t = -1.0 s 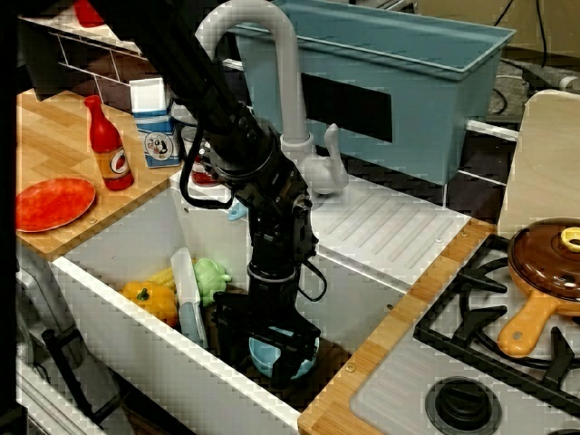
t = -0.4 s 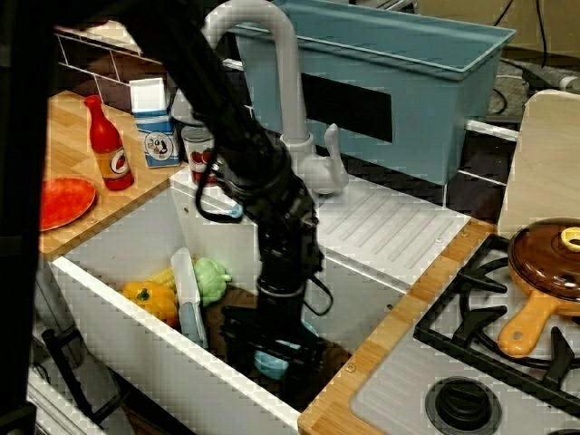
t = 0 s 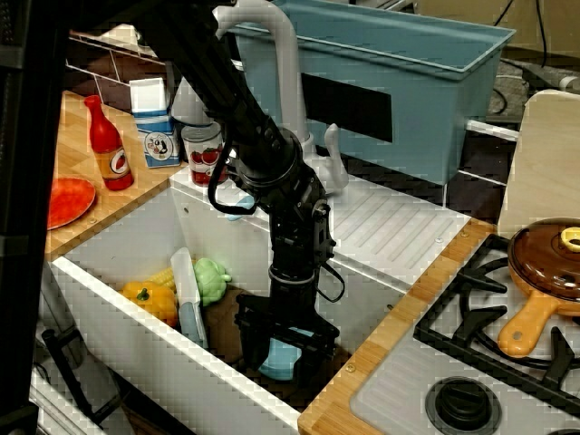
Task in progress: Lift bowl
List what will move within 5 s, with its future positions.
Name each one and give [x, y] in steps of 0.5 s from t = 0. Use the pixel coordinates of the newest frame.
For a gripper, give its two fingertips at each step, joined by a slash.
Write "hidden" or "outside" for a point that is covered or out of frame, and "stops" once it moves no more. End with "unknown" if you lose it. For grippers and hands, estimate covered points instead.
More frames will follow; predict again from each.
light blue bowl: [288, 353] [282, 353] [282, 353] [282, 353] [282, 353] [283, 353] [277, 360] [268, 364] [264, 366] [257, 366] [246, 346]
black robot gripper: [254, 366]/[303, 383] [261, 362]/[308, 378] [269, 353]/[314, 366] [271, 357]/[316, 370] [277, 365]/[319, 376] [289, 368]/[324, 377] [292, 375]/[315, 382] [289, 378]/[305, 383] [285, 378]/[302, 383] [280, 374]/[296, 381] [270, 350]/[286, 360]

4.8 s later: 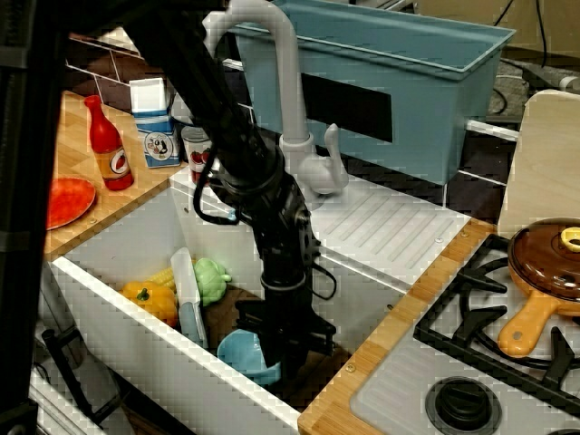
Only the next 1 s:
light blue bowl: [249, 359] [241, 327] [233, 295]
black robot gripper: [274, 365]/[289, 374] [265, 328]/[282, 338] [256, 291]/[274, 303]

